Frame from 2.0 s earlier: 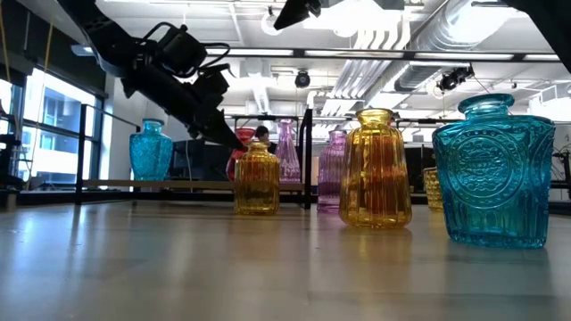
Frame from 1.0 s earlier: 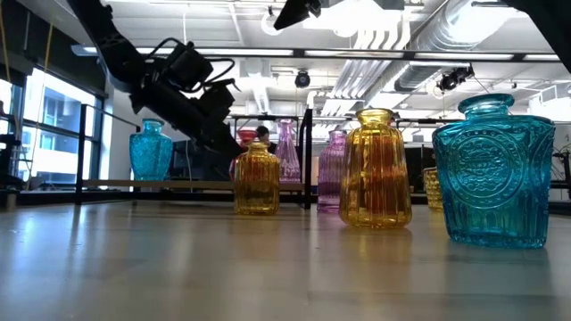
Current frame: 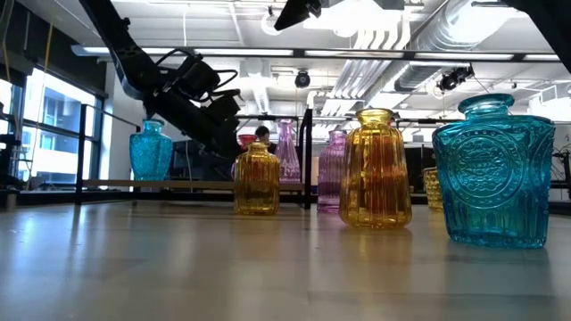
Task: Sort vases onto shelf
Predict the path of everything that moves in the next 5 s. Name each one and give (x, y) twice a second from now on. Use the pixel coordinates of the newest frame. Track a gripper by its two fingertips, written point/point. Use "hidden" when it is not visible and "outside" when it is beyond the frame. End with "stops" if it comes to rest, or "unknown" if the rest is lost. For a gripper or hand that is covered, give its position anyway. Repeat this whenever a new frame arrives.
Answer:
robot's left gripper: (252, 166)/(252, 166) (251, 165)/(251, 165) (264, 130)/(264, 130) (210, 48)/(210, 48) (167, 68)/(167, 68) (167, 67)/(167, 67) (168, 83)/(168, 83) stops
robot's right gripper: (275, 29)/(275, 29) (275, 28)/(275, 28) (279, 33)/(279, 33) (297, 30)/(297, 30) (357, 87)/(356, 88) (410, 68)/(413, 72) (461, 97)/(463, 101) (485, 123)/(485, 125) (486, 143)/(486, 145) stops

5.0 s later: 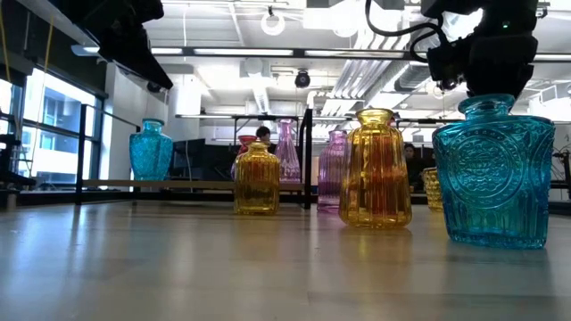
cylindrical teal glass vase: hidden (483, 111) (349, 46) (289, 101) (247, 109) (244, 130) (252, 145) (252, 145) (252, 145) (258, 150) (264, 155)
robot's left gripper: (171, 86)/(171, 86) (171, 86)/(171, 86) (172, 85)/(172, 85) (171, 85)/(171, 85) (176, 87)/(176, 87) (199, 99)/(199, 99) (205, 98)/(205, 98) stops
robot's right gripper: (483, 143)/(483, 143) (478, 81)/(478, 81) (354, 15)/(354, 15) (295, 88)/(295, 88) (265, 76)/(265, 76) (253, 112)/(253, 112) (261, 119)/(261, 119) (262, 119)/(262, 119) stops

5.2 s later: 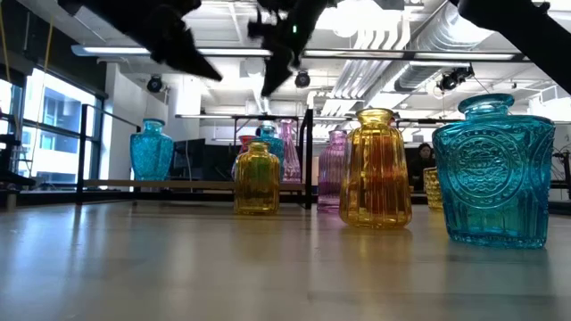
cylindrical teal glass vase: (266, 157) (266, 157) (266, 157) (266, 157) (266, 157) (266, 157) (266, 157) (266, 157) (266, 157) (260, 157) (239, 156)
robot's left gripper: (222, 79)/(222, 79) (255, 91)/(255, 91) (271, 94)/(270, 94) (260, 98)/(261, 97) (253, 101)/(252, 96) (266, 117)/(264, 117) (267, 125)/(265, 126) (267, 126)/(265, 126) (267, 127)/(265, 127) (267, 136)/(266, 136) (244, 134)/(243, 134)
robot's right gripper: (262, 96)/(264, 96) (302, 13)/(304, 16) (339, 11)/(340, 13) (362, 14)/(365, 16) outside outside outside stops

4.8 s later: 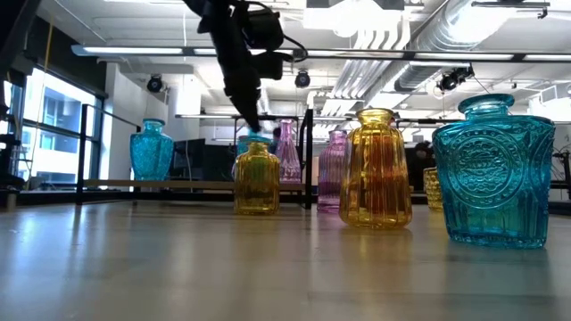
cylindrical teal glass vase: (253, 156) (219, 155) (195, 140) (171, 125) (147, 135) (146, 142) (145, 144) (136, 144) (137, 144) (141, 153) (142, 155)
robot's left gripper: (253, 136)/(253, 136) (221, 128)/(221, 128) (205, 119)/(205, 119) (172, 93)/(172, 93) (146, 109)/(146, 109) (146, 117)/(146, 117) (145, 118)/(146, 118) (139, 119)/(139, 119) (140, 119)/(140, 119) (145, 126)/(145, 126) (145, 131)/(145, 131)

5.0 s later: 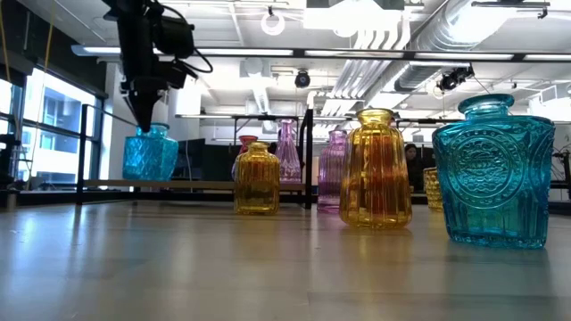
tapered teal glass vase: (158, 152) (158, 152) (158, 152) (158, 152) (158, 152) (158, 152) (158, 152) (158, 152) (154, 152) (146, 152) (146, 152)
robot's left gripper: (145, 131)/(145, 131) (144, 130)/(146, 131) (150, 117)/(153, 116) (190, 114)/(191, 113) (201, 132)/(201, 132) (193, 136)/(193, 136) (188, 137)/(188, 137) (179, 139)/(179, 139) (175, 139)/(175, 139) (168, 140)/(168, 140) (180, 136)/(180, 136)

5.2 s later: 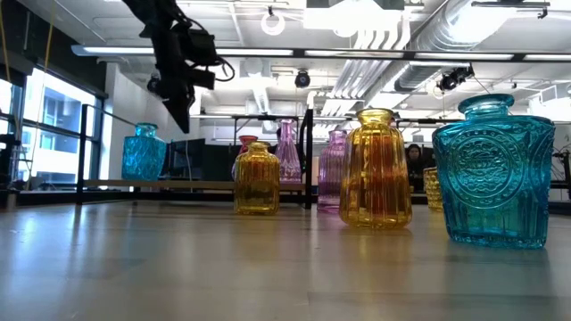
robot's left gripper: (187, 133)/(187, 133) (181, 135)/(181, 135) (169, 153)/(169, 153) (161, 154)/(161, 154) (153, 154)/(153, 154) (152, 154)/(152, 154) (153, 154)/(153, 154) (166, 130)/(166, 130) (126, 111)/(126, 111) (109, 112)/(109, 112) (111, 126)/(111, 126)

